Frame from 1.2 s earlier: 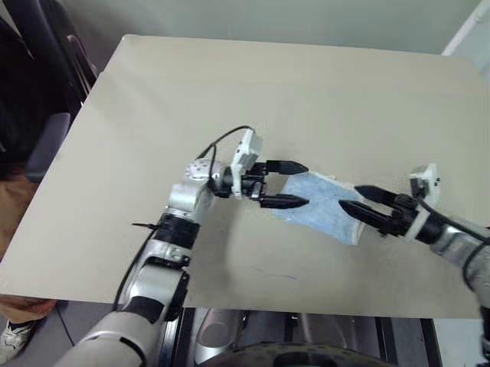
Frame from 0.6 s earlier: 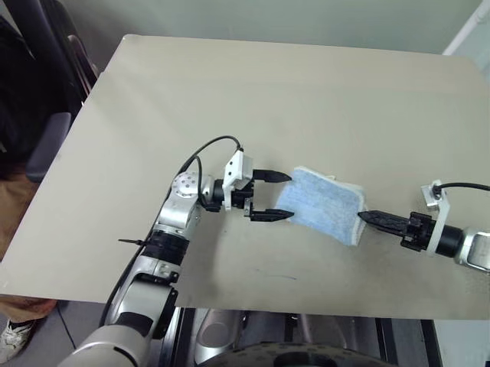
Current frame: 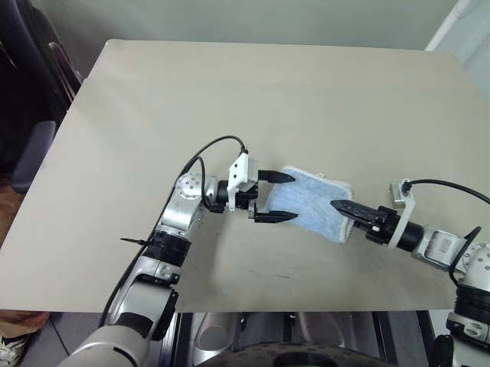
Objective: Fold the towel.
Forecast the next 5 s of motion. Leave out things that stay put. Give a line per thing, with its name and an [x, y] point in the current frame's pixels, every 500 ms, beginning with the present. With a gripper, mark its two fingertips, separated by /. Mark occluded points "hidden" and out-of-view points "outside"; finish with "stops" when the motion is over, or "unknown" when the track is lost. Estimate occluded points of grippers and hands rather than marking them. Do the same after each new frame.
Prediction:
light blue towel: [311, 204] [314, 201] [317, 198] [373, 153] [468, 126] [464, 156] [467, 172] stops
left gripper: [296, 179]/[298, 216] [294, 179]/[297, 215] [292, 180]/[295, 215] [289, 156]/[297, 189] [296, 154]/[306, 186] [288, 156]/[299, 189] [291, 157]/[301, 189] [292, 159]/[301, 191] [291, 161]/[301, 192] stops
right gripper: [337, 209]/[330, 202] [335, 205]/[329, 199] [332, 200]/[329, 196] [384, 155]/[381, 151] [483, 131]/[485, 126] [472, 168]/[471, 164] [475, 189]/[474, 184] [478, 200]/[473, 177] outside outside [481, 202]/[474, 184]

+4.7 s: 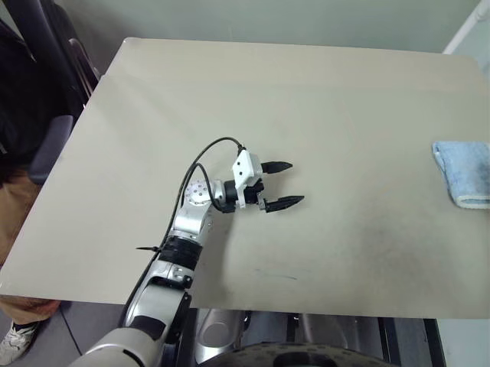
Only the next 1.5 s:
left gripper: [292, 165]/[304, 196] [289, 161]/[302, 193] [281, 162]/[289, 197] [276, 162]/[281, 200]
right gripper: outside [481, 202]/[474, 184] [455, 179]/[446, 174] [440, 160]/[430, 164]

